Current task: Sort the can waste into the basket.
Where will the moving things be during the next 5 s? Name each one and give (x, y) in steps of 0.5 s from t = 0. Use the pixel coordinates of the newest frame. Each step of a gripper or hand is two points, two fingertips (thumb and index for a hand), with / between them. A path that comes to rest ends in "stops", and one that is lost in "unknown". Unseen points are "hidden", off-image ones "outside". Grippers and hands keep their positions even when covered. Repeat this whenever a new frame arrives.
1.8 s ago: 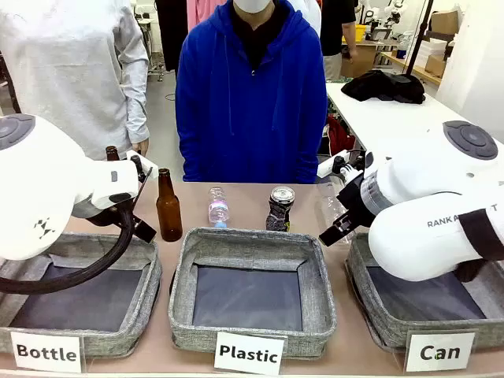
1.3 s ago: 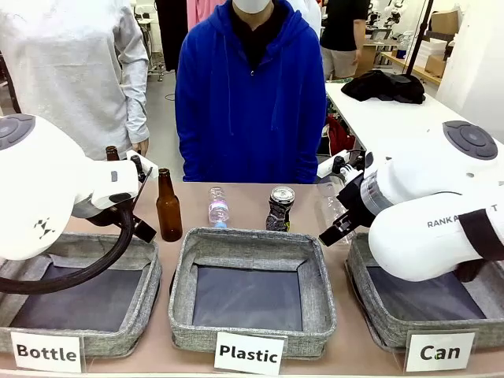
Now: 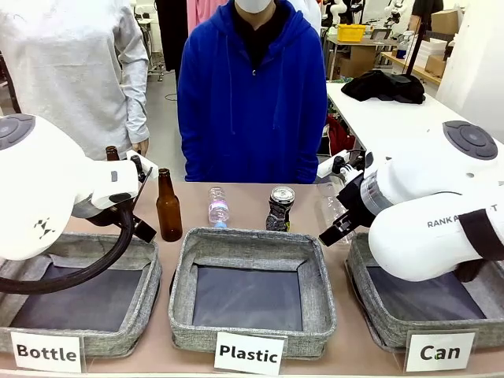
brown glass bottle: (169, 209) (169, 209) (169, 209) (169, 209) (169, 209) (169, 209) (165, 203) (160, 194) (145, 185) (113, 265) (112, 288)
hand on the left: outside outside outside outside outside (206, 159)/(204, 165) (197, 166)/(190, 175) (183, 177)/(167, 191) (161, 183)/(139, 205) (124, 252)/(91, 264) (119, 270)/(91, 289)
robot's left gripper: (152, 240)/(125, 222) (168, 229)/(142, 215) (50, 174)/(46, 186) outside outside outside outside outside outside outside outside
robot's right gripper: (348, 220)/(322, 239) (355, 209)/(325, 217) (433, 204)/(418, 185) outside outside outside outside (490, 172)/(449, 152) (440, 172)/(403, 164) (416, 195)/(381, 192) (409, 202)/(376, 200)

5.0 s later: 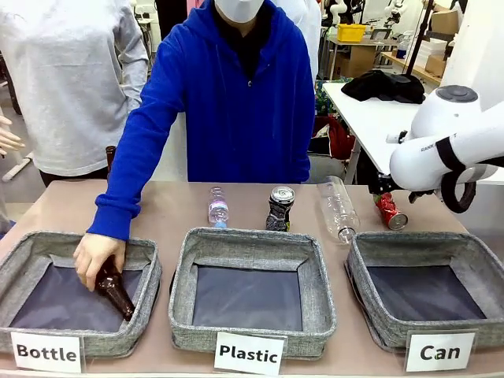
brown glass bottle: (112, 288) (89, 296) (66, 303) (43, 310) stops
large clear plastic bottle: (338, 209) (338, 209) (338, 209) (338, 209) (338, 209) (338, 209) (338, 209) (338, 209) (338, 208) (339, 202) (341, 196)
crushed red can: (390, 209) (391, 210) (391, 211) (392, 211) (393, 211) (394, 212) (417, 216) (447, 222) (466, 233) (446, 265) (426, 296)
hand on the right: outside outside outside outside outside outside outside outside (301, 157)/(307, 163) (310, 167)/(328, 173) (318, 177)/(350, 182)
robot's right gripper: (409, 202)/(376, 200) (406, 207)/(374, 205) (395, 209)/(377, 208) (394, 211)/(381, 211) (391, 212)/(385, 212) (396, 213)/(381, 212) (393, 206)/(391, 205) (431, 194)/(415, 196) (477, 228)/(477, 241) (472, 223)/(479, 239) (468, 216)/(479, 241)

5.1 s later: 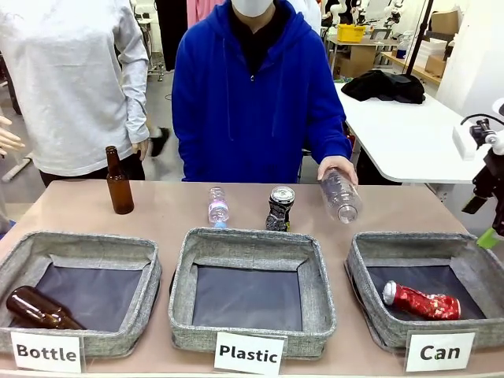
brown glass bottle: (119, 183) (119, 183) (119, 183) (119, 183) (119, 183) (119, 183) (119, 183) (119, 183) (119, 183) (117, 182) (105, 176)
large clear plastic bottle: (341, 195) (295, 228) (264, 267) (249, 291) stops
hand on the left: outside outside outside outside outside outside outside outside outside (129, 177)/(100, 177) (119, 178)/(93, 183)
hand on the right: (320, 179)/(354, 184) (292, 199)/(318, 211) (276, 228)/(291, 244) (291, 218)/(295, 227) (286, 186)/(293, 189) outside outside outside outside outside outside
robot's right gripper: (468, 213)/(481, 242) (469, 209)/(477, 236) (499, 200)/outside outside (502, 150)/outside outside outside (481, 161)/(489, 112) (407, 176)/(400, 160) (365, 195)/(372, 193) (358, 190)/(365, 194)

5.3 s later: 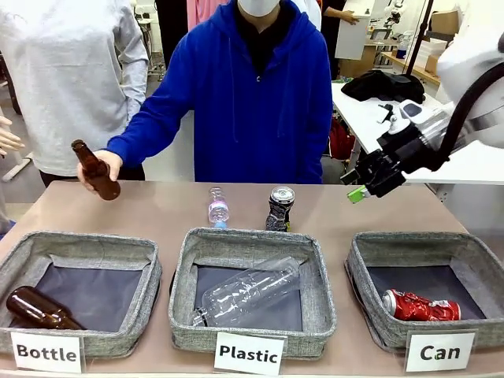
brown glass bottle: (98, 172) (86, 210) (99, 275) (91, 287) (81, 293) stops
crushed black can: (280, 211) (280, 211) (280, 211) (280, 211) (280, 211) (280, 211) (280, 211) (280, 211) (286, 207) (337, 204) (416, 202)
hand on the left: (113, 179)/(89, 187) (103, 206)/(67, 225) (109, 265)/(86, 288) (125, 215)/(117, 229) (160, 173)/(160, 180) (175, 169)/(175, 175) (176, 170)/(174, 176) (183, 169)/(181, 174) (198, 169)/(195, 174) (216, 181)/(209, 187) (234, 201)/(224, 208)
robot's left gripper: outside outside outside outside outside outside (48, 162)/(43, 202) (39, 154)/(36, 196) stops
robot's right gripper: (342, 184)/(349, 198) (315, 193)/(323, 213) (299, 198)/(305, 216) (286, 204)/(292, 222) (280, 203)/(285, 220) (276, 202)/(280, 219) (274, 202)/(279, 218) (271, 208)/(272, 215) (271, 211)/(271, 212) (290, 187)/(291, 188) (382, 204)/(382, 204)

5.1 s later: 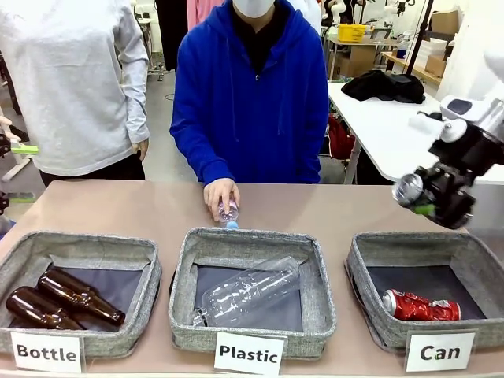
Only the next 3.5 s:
small plastic bottle with blue cap: (226, 209) (222, 184) (234, 202) (247, 251) (240, 272) stops
crushed black can: (432, 202) (461, 235) (461, 239) (461, 250) (421, 272) (423, 274) stops
hand on the left: (238, 206)/(227, 213) (235, 177)/(220, 186) (237, 188)/(233, 198) (255, 243)/(259, 260) (251, 242)/(247, 251) (217, 172)/(214, 178) outside outside
robot's right gripper: (402, 216)/(402, 217) (444, 257)/(445, 257) (441, 257)/(450, 267) (444, 257)/(453, 268) (445, 243)/(458, 262) (424, 234)/(434, 231) (418, 219)/(426, 188) (420, 213)/(423, 178)

